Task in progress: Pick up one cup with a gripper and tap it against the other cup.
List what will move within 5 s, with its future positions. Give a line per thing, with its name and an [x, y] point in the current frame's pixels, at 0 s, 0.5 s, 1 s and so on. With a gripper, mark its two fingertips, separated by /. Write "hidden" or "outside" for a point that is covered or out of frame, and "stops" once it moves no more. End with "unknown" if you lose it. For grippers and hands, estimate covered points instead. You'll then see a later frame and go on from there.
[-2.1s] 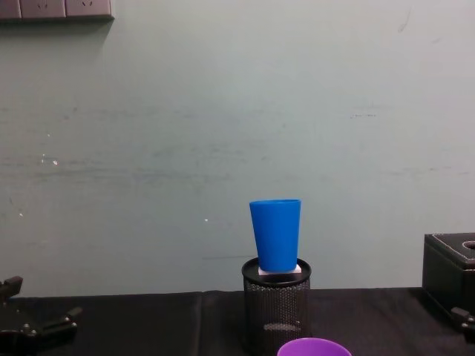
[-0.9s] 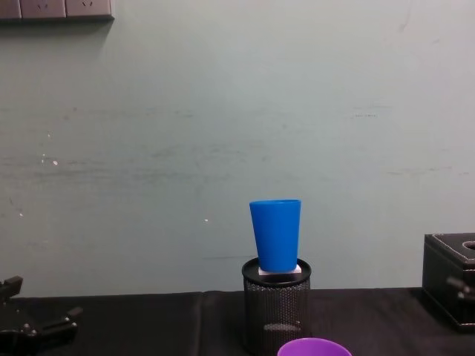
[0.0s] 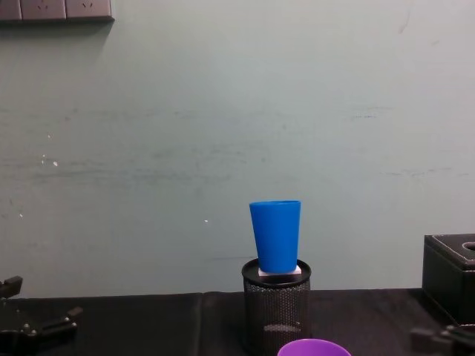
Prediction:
purple cup: [314, 350] [314, 350] [314, 350] [314, 350] [313, 350] [306, 323] [297, 279] [291, 252] stops
robot's right gripper: outside/[409, 341] outside outside/[335, 350] outside/[327, 348] outside/[325, 348] outside/[320, 344] [288, 253]/[313, 235] [273, 228]/[298, 212] stops

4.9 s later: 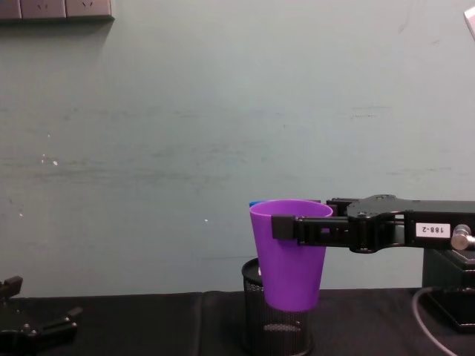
purple cup: [291, 253] [291, 253] [291, 253] [291, 253] [287, 255] [283, 257] [282, 248] [280, 238] [275, 225] [278, 224] [280, 223]
robot's right gripper: [274, 228]/[299, 212] [274, 228]/[299, 212] [274, 228]/[299, 212] [274, 228]/[299, 212] [267, 236]/[293, 221] [265, 232]/[293, 220] [264, 224]/[293, 215] [263, 215]/[291, 208] [259, 202]/[287, 196] [263, 201]/[292, 195] [265, 199]/[293, 194]

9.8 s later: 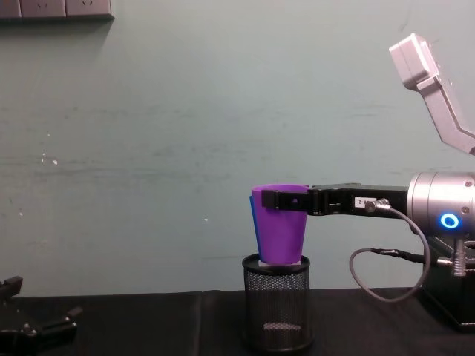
purple cup: [281, 223] [281, 223] [281, 223] [281, 223] [280, 223] [278, 224] [281, 233] [300, 286] [311, 332] [309, 338] [308, 343]
robot's right gripper: [264, 199]/[293, 193] [264, 199]/[293, 194] [264, 199]/[293, 194] [264, 199]/[293, 194] [265, 199]/[293, 193] [264, 200]/[292, 194] [262, 204]/[289, 196] [281, 258]/[308, 241] [294, 340]/[320, 305] outside/[316, 328] outside/[317, 339]

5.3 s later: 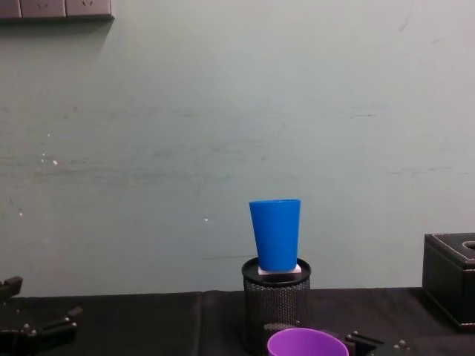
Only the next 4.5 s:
robot's right gripper: outside/[318, 342] outside/[321, 339] outside/[323, 332] [323, 286]/[370, 258] [408, 315]/[467, 292] [408, 321]/[467, 298] stops

